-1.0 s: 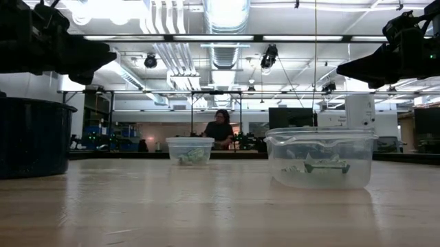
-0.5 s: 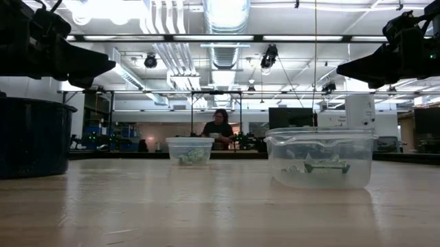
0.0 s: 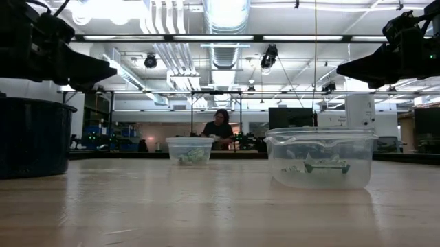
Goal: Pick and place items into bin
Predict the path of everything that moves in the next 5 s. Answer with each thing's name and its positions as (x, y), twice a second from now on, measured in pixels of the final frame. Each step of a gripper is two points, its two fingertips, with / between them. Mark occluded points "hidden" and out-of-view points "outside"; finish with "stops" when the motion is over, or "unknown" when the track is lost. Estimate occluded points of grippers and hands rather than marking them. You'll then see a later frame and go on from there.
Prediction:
robot's left gripper: (114, 78)/(108, 74) (115, 88)/(109, 85) (116, 81)/(110, 76) (110, 67)/(103, 61) (108, 64)/(99, 57) stops
robot's right gripper: (337, 70)/(336, 71) (337, 70)/(336, 71) (337, 71)/(336, 72) (337, 72)/(336, 72) (345, 58)/(342, 60) (345, 63)/(342, 64) (348, 67)/(345, 68) stops

